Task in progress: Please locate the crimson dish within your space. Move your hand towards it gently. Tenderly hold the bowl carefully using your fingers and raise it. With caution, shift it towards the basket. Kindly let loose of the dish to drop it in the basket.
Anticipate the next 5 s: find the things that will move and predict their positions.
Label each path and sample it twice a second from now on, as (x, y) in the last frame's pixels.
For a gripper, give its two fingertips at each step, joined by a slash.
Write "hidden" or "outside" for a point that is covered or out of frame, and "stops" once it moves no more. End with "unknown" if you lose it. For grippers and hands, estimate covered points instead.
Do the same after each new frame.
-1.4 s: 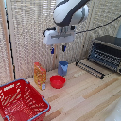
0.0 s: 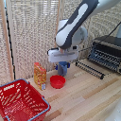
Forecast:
red bowl: (58, 82) (58, 82) (58, 82) (58, 81) (60, 80) (62, 75) (62, 63) (58, 51) (47, 50) (32, 57) (18, 74)
gripper: (68, 67)/(58, 68) (70, 75)/(60, 77) (71, 81)/(61, 82) (70, 83)/(64, 84) (68, 82)/(67, 83) (70, 74)/(70, 74) (71, 61)/(70, 61) (65, 51)/(65, 51) (55, 50)/(54, 50) (42, 56)/(42, 56) (29, 71)/(29, 71)

